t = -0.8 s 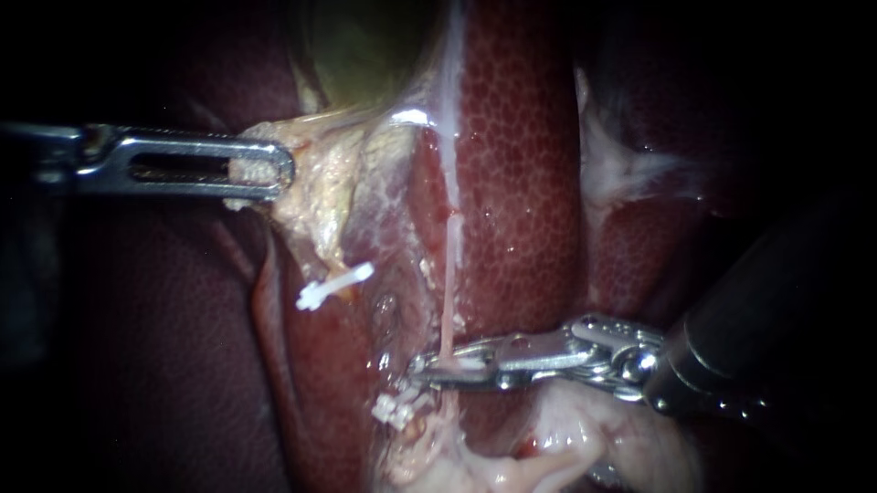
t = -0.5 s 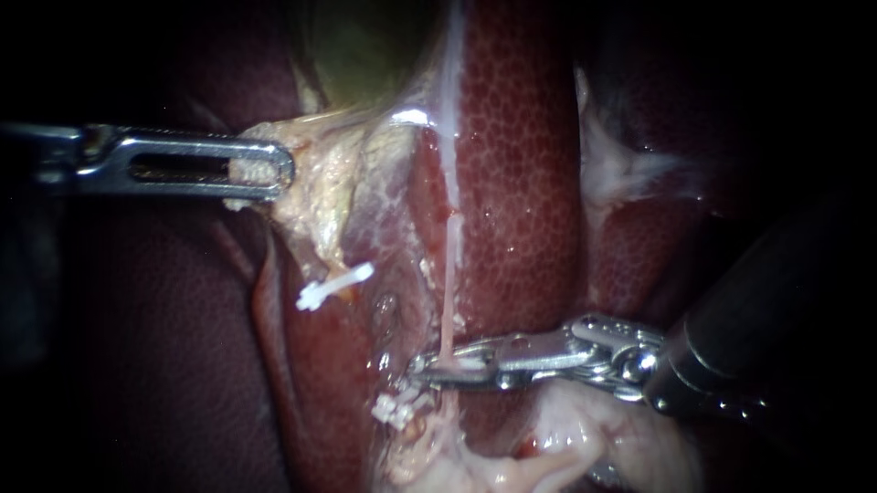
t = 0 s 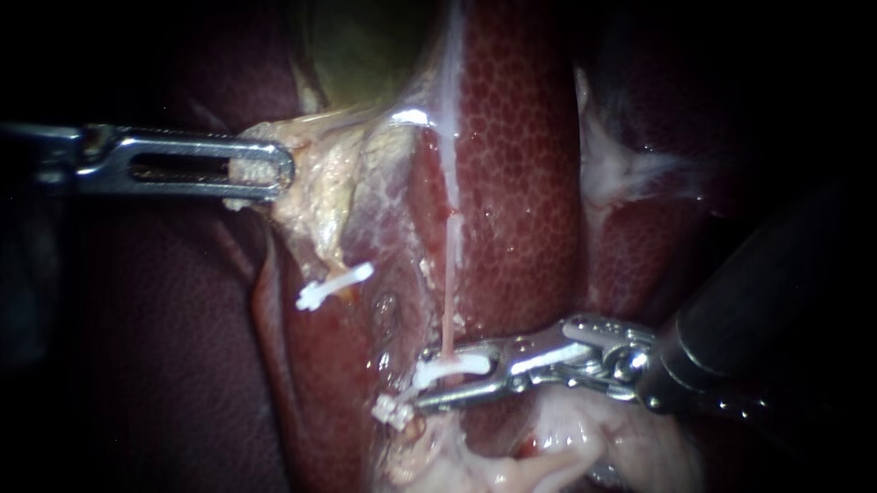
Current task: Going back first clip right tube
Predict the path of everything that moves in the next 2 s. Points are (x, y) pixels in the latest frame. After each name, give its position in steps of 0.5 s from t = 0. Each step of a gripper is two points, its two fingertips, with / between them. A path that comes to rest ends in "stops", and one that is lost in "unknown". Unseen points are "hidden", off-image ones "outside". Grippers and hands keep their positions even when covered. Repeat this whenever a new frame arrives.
left gripper: (292, 167)/(285, 175) (292, 167)/(285, 175) (292, 168)/(285, 176) (304, 177)/(297, 185) (322, 189)/(315, 199)
right gripper: (421, 356)/(414, 403) (452, 318)/(452, 380) (503, 270)/(506, 346) (542, 236)/(546, 321) (543, 236)/(547, 322)

